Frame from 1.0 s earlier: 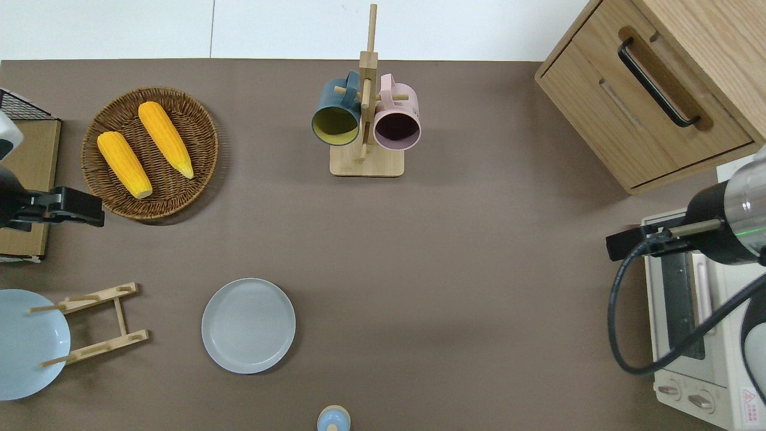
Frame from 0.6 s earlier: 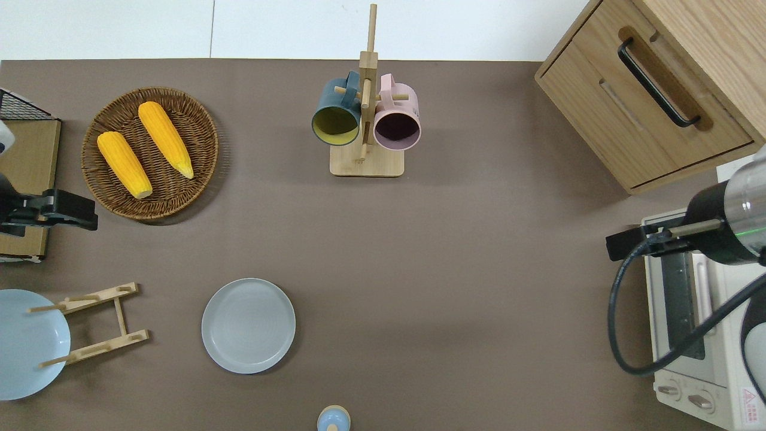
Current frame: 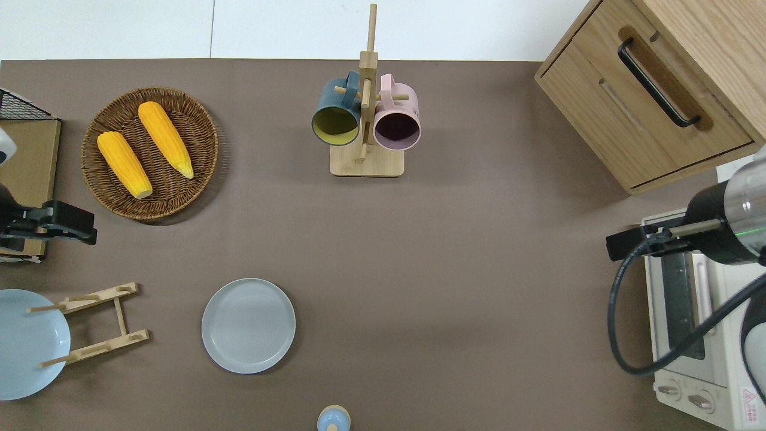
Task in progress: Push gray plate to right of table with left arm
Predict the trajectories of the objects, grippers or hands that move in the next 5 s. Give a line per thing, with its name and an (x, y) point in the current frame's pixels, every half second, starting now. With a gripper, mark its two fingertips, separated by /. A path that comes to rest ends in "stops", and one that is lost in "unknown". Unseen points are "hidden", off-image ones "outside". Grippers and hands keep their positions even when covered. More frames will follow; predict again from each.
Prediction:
robot's left gripper: (93, 239)/(25, 246) (110, 259)/(47, 267) (146, 269)/(90, 277) (177, 305)/(125, 312) (211, 317)/(163, 325) (219, 319)/(175, 326) (223, 317)/(184, 323) (214, 317)/(207, 319) stops

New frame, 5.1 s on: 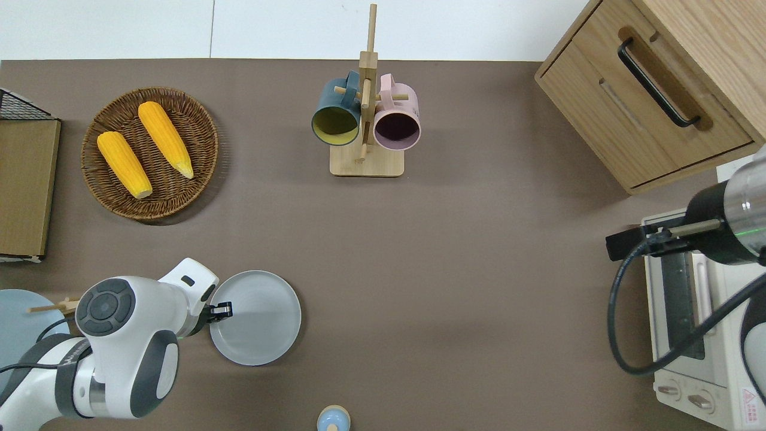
gray plate: (255, 317) (289, 294) (356, 295) (425, 298) (445, 299) stops
robot's left gripper: (217, 318)/(212, 318) (250, 307)/(246, 308) (319, 309)/(315, 311) (390, 318)/(386, 321) (410, 321)/(407, 323) (417, 314)/(392, 328) (421, 305)/(383, 327) (360, 288)/(311, 307) (255, 267)/(193, 283) (164, 259)/(98, 272) (126, 250)/(59, 263)

